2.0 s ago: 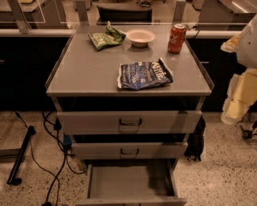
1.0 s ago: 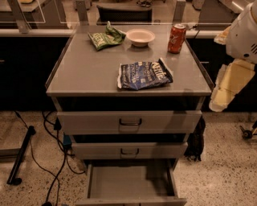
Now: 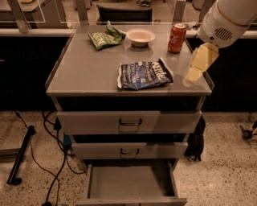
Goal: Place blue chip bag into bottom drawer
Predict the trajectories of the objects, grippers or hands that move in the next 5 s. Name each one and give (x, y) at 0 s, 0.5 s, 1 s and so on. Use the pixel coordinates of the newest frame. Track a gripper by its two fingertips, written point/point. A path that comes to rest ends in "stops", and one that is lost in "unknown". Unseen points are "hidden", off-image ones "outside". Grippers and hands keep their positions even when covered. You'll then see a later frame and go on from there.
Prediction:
robot gripper: (188, 83)/(194, 34) (178, 78)/(186, 36) (173, 77)/(182, 38) (170, 78)/(179, 40) (166, 78)/(177, 42) (162, 77)/(171, 47) (159, 75)/(165, 57) (159, 77)/(167, 55) (160, 80)/(171, 49) (158, 81)/(170, 50) (155, 82)/(166, 54)

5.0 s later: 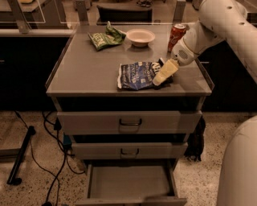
blue chip bag: (145, 75) (144, 74) (143, 72) (144, 74) (145, 76) (148, 81) (152, 91) (153, 98) (154, 105) (161, 127) (164, 139)
robot gripper: (155, 82)/(166, 54) (156, 80)/(162, 66) (158, 78)/(160, 72) (160, 76)/(162, 71) (162, 75)/(163, 71) (167, 75)/(167, 72) (171, 78)/(171, 75) (174, 86)/(173, 82) (176, 94)/(175, 89) (180, 115)/(179, 110) (181, 127)/(181, 122)

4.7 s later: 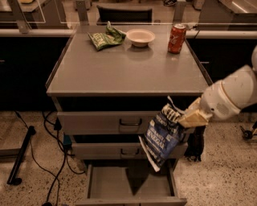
blue chip bag: (163, 134) (165, 141) (166, 149) (167, 160) (168, 171) (166, 171) (160, 173) (156, 176) (155, 179) (155, 182) (154, 184)
robot gripper: (181, 123)/(181, 117) (181, 129)/(181, 124) (179, 136)/(179, 131) (178, 147)/(178, 142) (177, 160)/(177, 155) (175, 162)/(176, 157) (171, 165)/(171, 160) (167, 168)/(167, 163) (165, 170)/(166, 165) (165, 174)/(165, 169) (164, 178)/(164, 174)

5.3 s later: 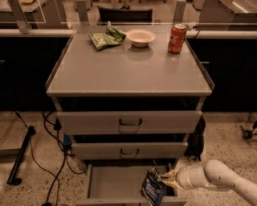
blue chip bag: (154, 186) (153, 184) (151, 183) (149, 183) (147, 182) (143, 178) (141, 177) (140, 177) (140, 178) stops
robot gripper: (163, 181)/(163, 176) (162, 179)/(162, 175) (159, 177)/(160, 172) (157, 175)/(157, 170) (154, 173)/(155, 169) (150, 170)/(151, 166) (147, 168)/(149, 164) (148, 169)/(149, 165) (149, 172)/(150, 168) (149, 175)/(150, 171) (149, 180)/(152, 169)

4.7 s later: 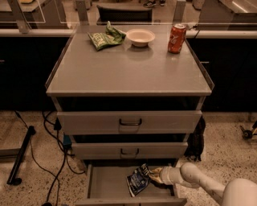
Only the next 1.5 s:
robot gripper: (149, 176)/(151, 172) (149, 181)/(153, 168) (149, 187)/(156, 165) (149, 191)/(158, 163)

